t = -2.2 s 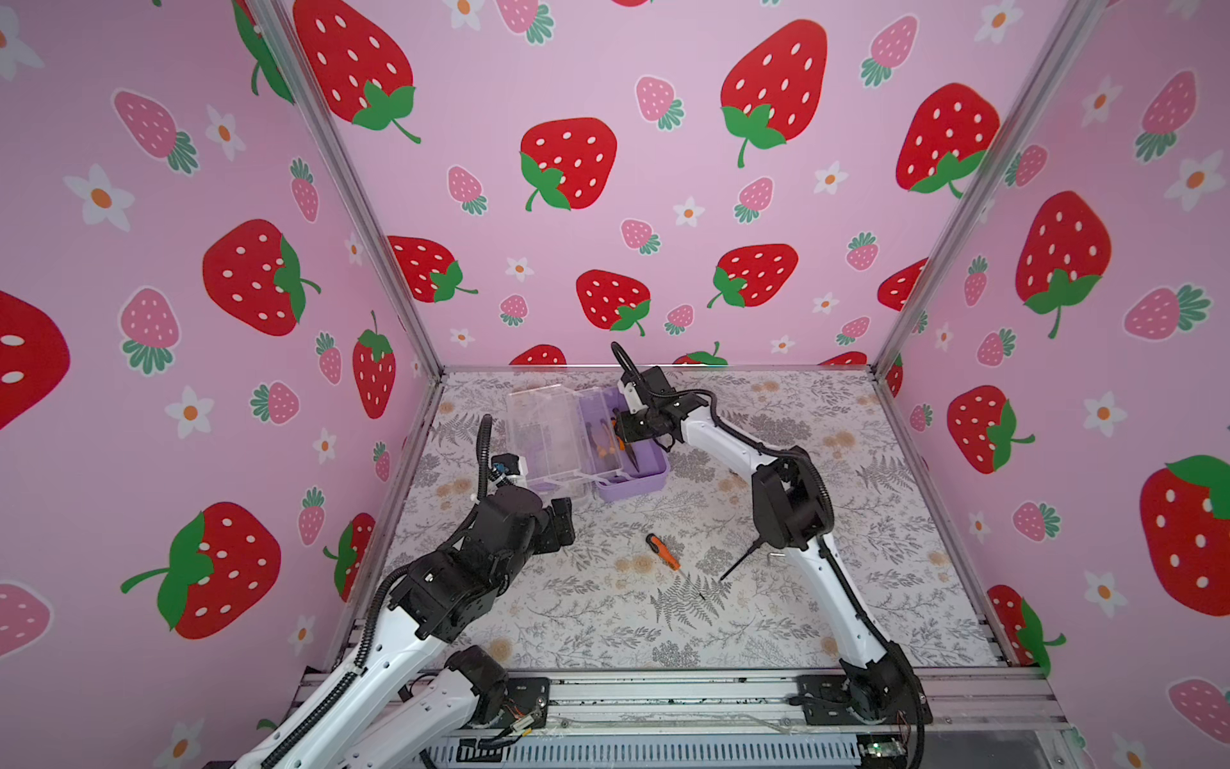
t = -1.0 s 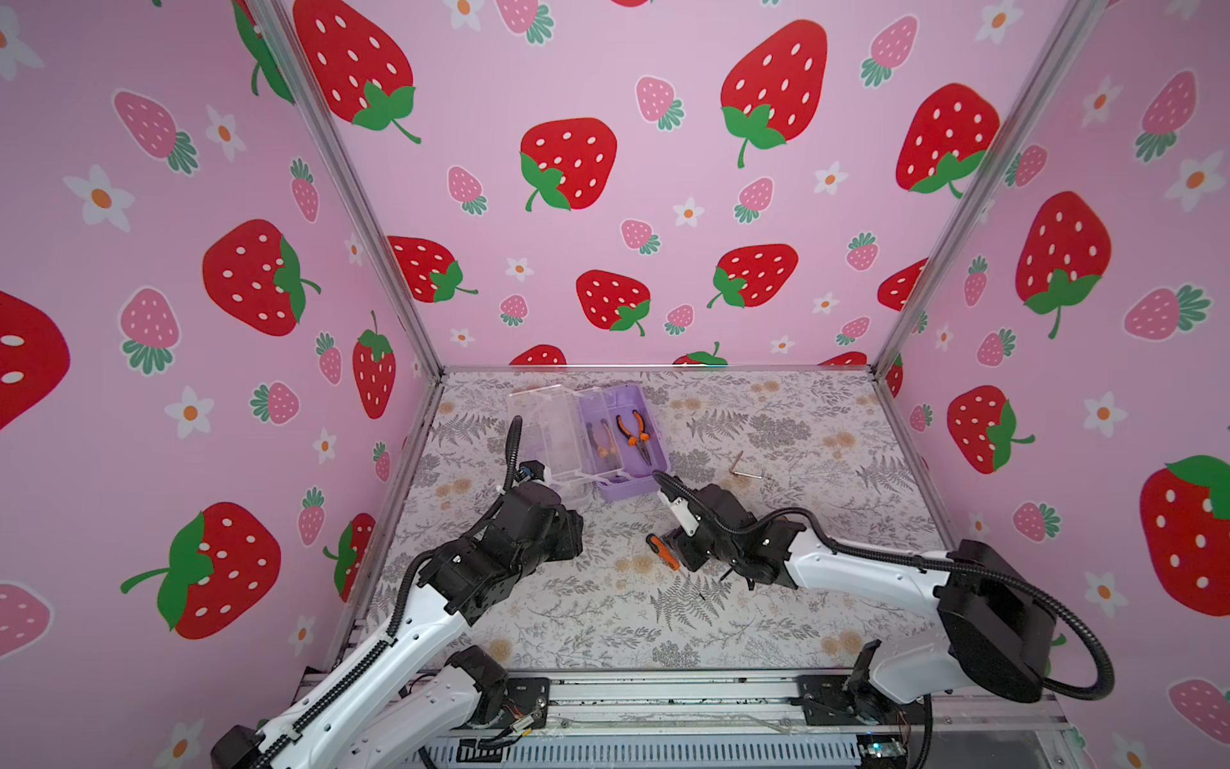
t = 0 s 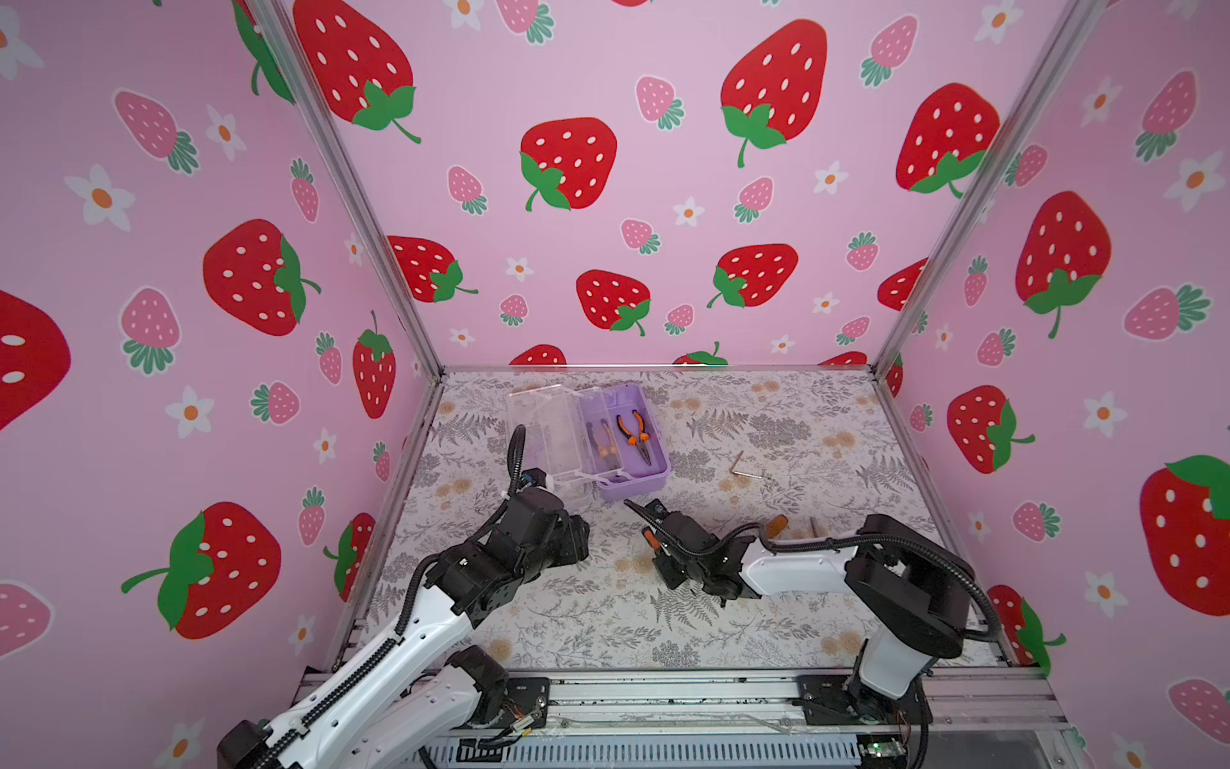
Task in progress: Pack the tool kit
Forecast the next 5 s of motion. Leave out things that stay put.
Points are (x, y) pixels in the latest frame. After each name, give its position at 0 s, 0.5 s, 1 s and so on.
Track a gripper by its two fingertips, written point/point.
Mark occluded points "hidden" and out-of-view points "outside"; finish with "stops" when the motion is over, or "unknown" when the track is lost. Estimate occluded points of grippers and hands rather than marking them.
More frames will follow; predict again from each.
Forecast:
small orange and black tool: (661, 550) (617, 469) (582, 423) (582, 418) (568, 431) stops
long orange-handled screwdriver: (753, 548) (753, 548) (753, 548) (753, 548) (753, 548) (753, 548) (753, 548) (753, 548) (753, 548) (750, 545) (731, 533)
robot's left gripper: (554, 533)/(586, 527) (525, 527)/(561, 519) (537, 520)/(572, 513) (553, 515)/(586, 509) (552, 517)/(586, 511) (559, 518)/(591, 512) (638, 520)/(671, 528) (715, 529)/(750, 549) (748, 532)/(775, 550) (726, 527)/(756, 543) (666, 520)/(698, 530)
robot's right gripper: (659, 552)/(665, 548) (621, 484)/(626, 481) (583, 434)/(588, 434) (580, 424)/(585, 425) (571, 429)/(581, 431) (593, 412)/(603, 413) (730, 453)/(747, 454) (782, 527)/(804, 535) (788, 535)/(805, 545) (766, 520)/(785, 530) (733, 502)/(741, 506)

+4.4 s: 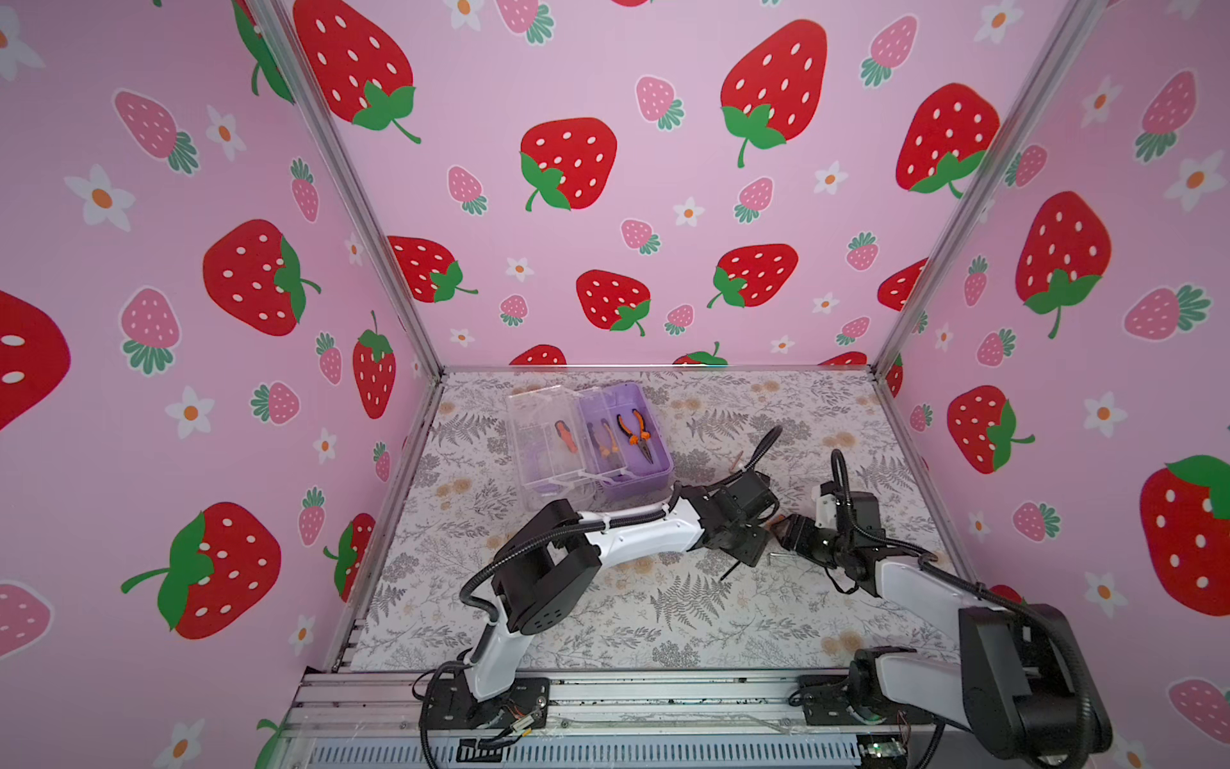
long orange-handled screwdriver: (753, 548) (734, 536) (718, 520) (712, 515) (701, 506) (628, 454) (602, 438) (593, 425) (596, 433) hidden hidden
robot's left gripper: (734, 531)/(762, 548) (676, 521)/(706, 532) (687, 513)/(721, 520) (705, 498)/(723, 497) (710, 495)/(717, 495) (619, 441)/(627, 438) (599, 435)/(607, 431) (589, 417)/(597, 414) (584, 422)/(607, 411) (617, 407)/(647, 398) (618, 491)/(638, 489)
robot's right gripper: (771, 528)/(790, 540) (740, 505)/(748, 508) (712, 466)/(716, 468) (702, 468)/(706, 470) (699, 467)/(705, 469) (737, 445)/(751, 447) (742, 465)/(757, 470) (742, 470)/(757, 475) (747, 473)/(766, 479) (780, 483)/(810, 490) (747, 467)/(760, 467)

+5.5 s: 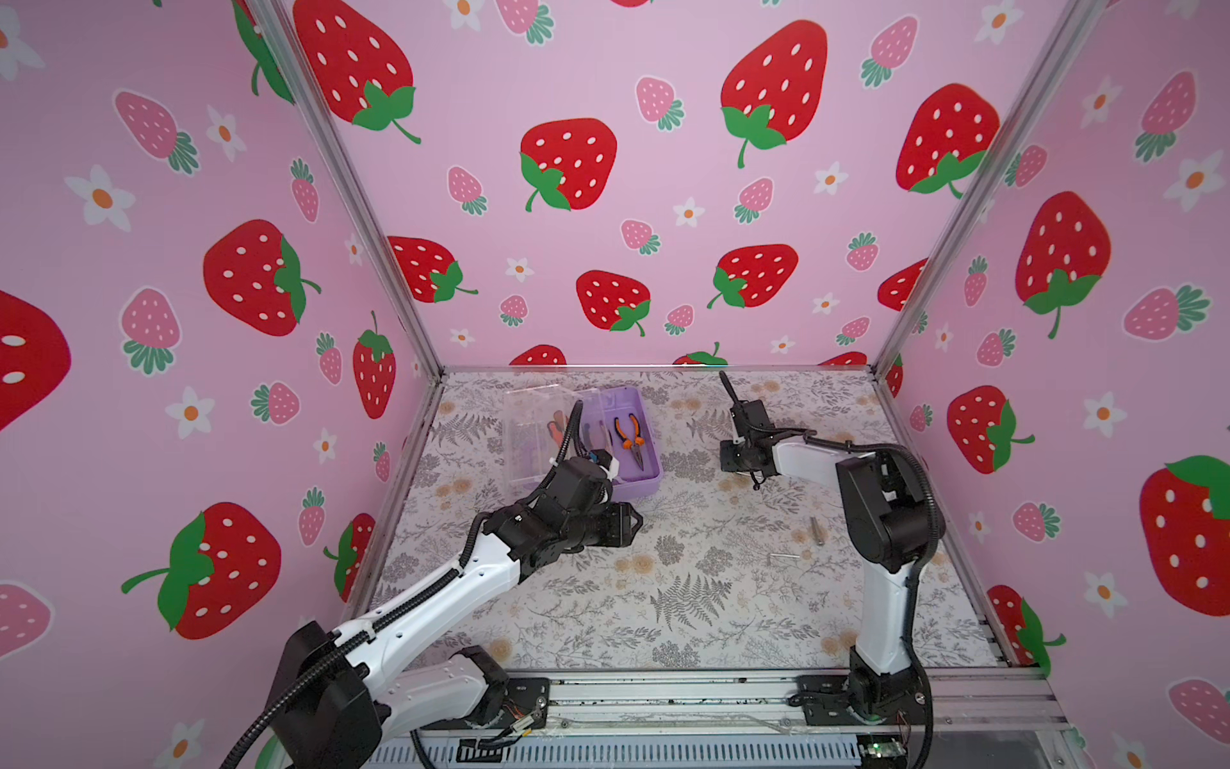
robot's left gripper: (620, 519)/(642, 520) (618, 524)/(640, 525) (647, 544)/(675, 546) (680, 545)/(710, 547) (670, 528)/(697, 526) (680, 515)/(702, 517) (689, 511)/(696, 512) (694, 515)/(695, 515) (683, 484)/(684, 485) (593, 434)/(594, 434) (553, 448)/(554, 448)
robot's right gripper: (727, 457)/(736, 457) (716, 465)/(717, 465) (699, 500)/(699, 500) (689, 499)/(689, 499) (691, 500)/(691, 500) (710, 480)/(716, 481) (722, 486)/(732, 488) (740, 478)/(756, 481) (752, 467)/(764, 464) (741, 468)/(748, 466) (740, 470)/(748, 468)

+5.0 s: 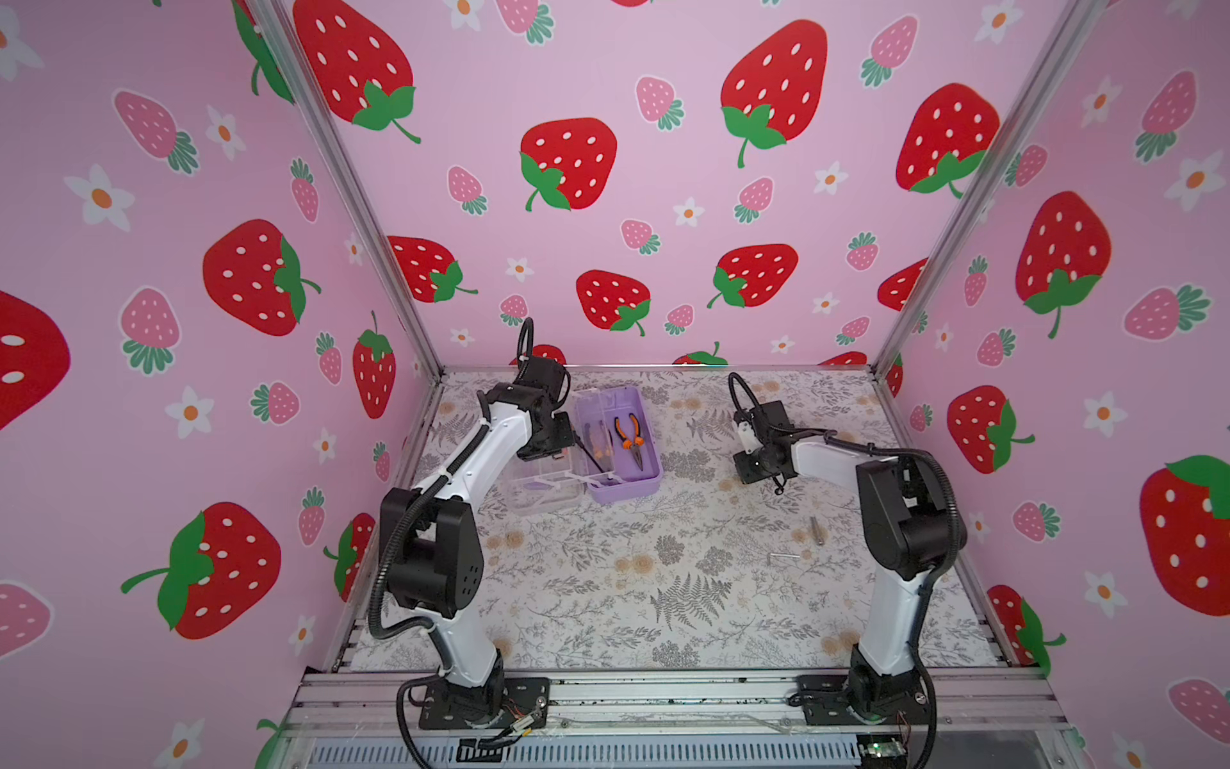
robot's left gripper: (553, 448)/(554, 448) (543, 453)/(560, 449) (536, 438)/(554, 434) (553, 451)/(572, 449) (549, 451)/(569, 448) (551, 461)/(572, 458) (551, 460)/(572, 457) (544, 482)/(565, 479) (544, 486)/(565, 483) (541, 502)/(562, 498) (537, 537)/(557, 533)
robot's right gripper: (740, 470)/(748, 468) (742, 478)/(752, 476) (753, 476)/(771, 475) (758, 483)/(780, 486) (736, 466)/(752, 468) (741, 477)/(757, 478) (731, 477)/(731, 477) (706, 494)/(717, 493) (694, 509)/(694, 509) (643, 531)/(643, 531) (606, 550)/(606, 550)

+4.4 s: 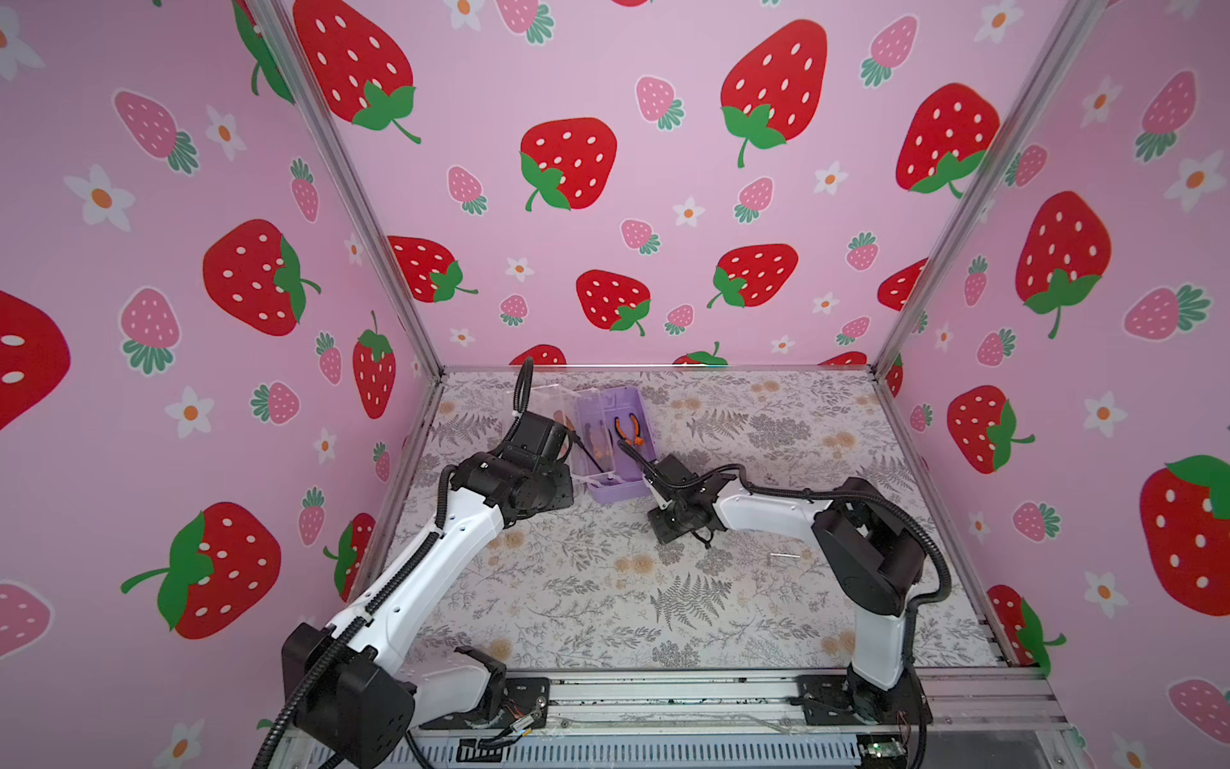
robot's left gripper: (542, 493)/(564, 490) (537, 529)/(557, 525) (564, 541)/(588, 538) (610, 532)/(637, 535) (620, 512)/(632, 514) (626, 514)/(627, 515) (626, 492)/(627, 492) (551, 421)/(552, 421) (539, 403)/(540, 403) (550, 411)/(556, 408) (569, 401)/(585, 395)
robot's right gripper: (662, 524)/(662, 524) (609, 548)/(609, 548) (639, 539)/(639, 539) (705, 519)/(709, 519) (704, 518)/(711, 518) (703, 518)/(709, 518) (703, 518)/(709, 518) (705, 521)/(712, 520) (715, 517)/(722, 517) (716, 518)/(724, 519) (752, 526)/(771, 529)

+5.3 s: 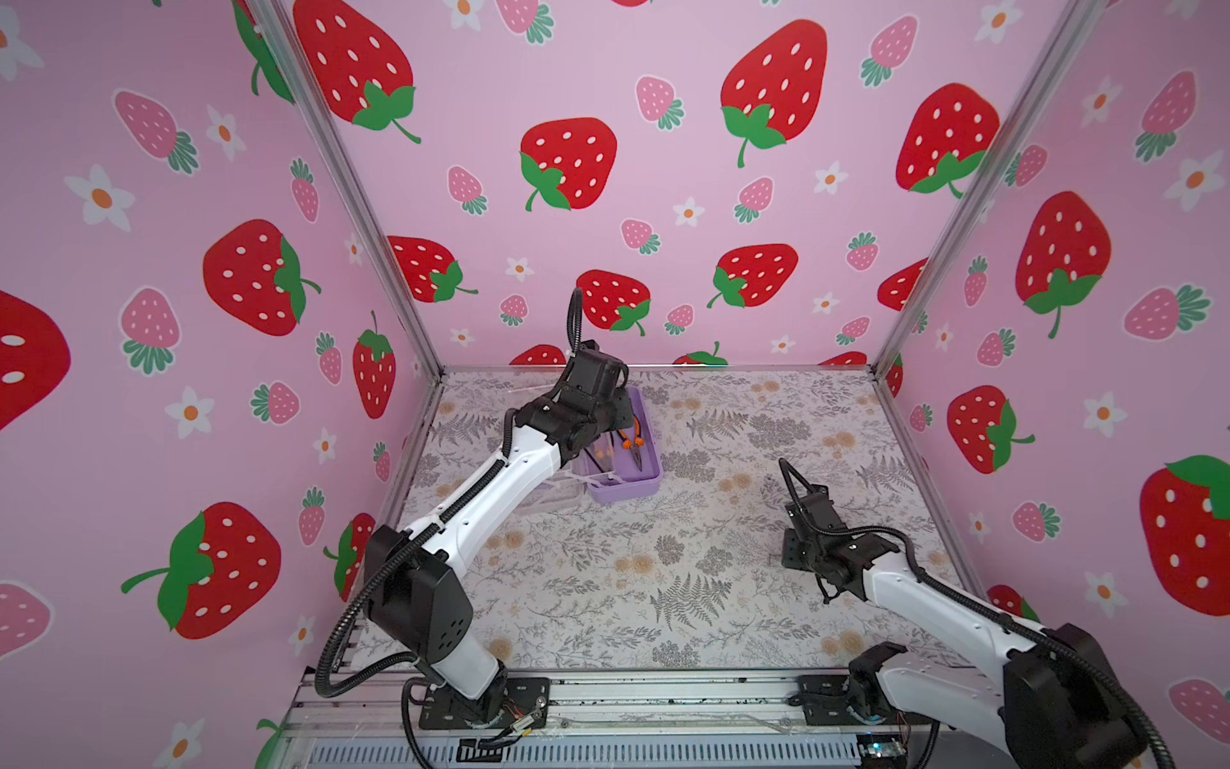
robot's left gripper: (605, 406)/(623, 402) (625, 455)/(643, 454) (633, 468)/(651, 468) (633, 468)/(651, 468) (630, 469)/(648, 469) (629, 471)/(648, 471) (630, 475)/(648, 474) (630, 475)/(648, 474) (631, 475)/(649, 475) (630, 478)/(648, 477) (605, 499)/(623, 498)
robot's right gripper: (790, 544)/(813, 550) (816, 536)/(839, 543) (778, 544)/(802, 551) (749, 543)/(774, 549) (718, 530)/(731, 530) (732, 524)/(749, 522) (733, 536)/(751, 534) (733, 530)/(748, 528) (740, 524)/(753, 523) (721, 532)/(722, 532) (640, 539)/(640, 539)

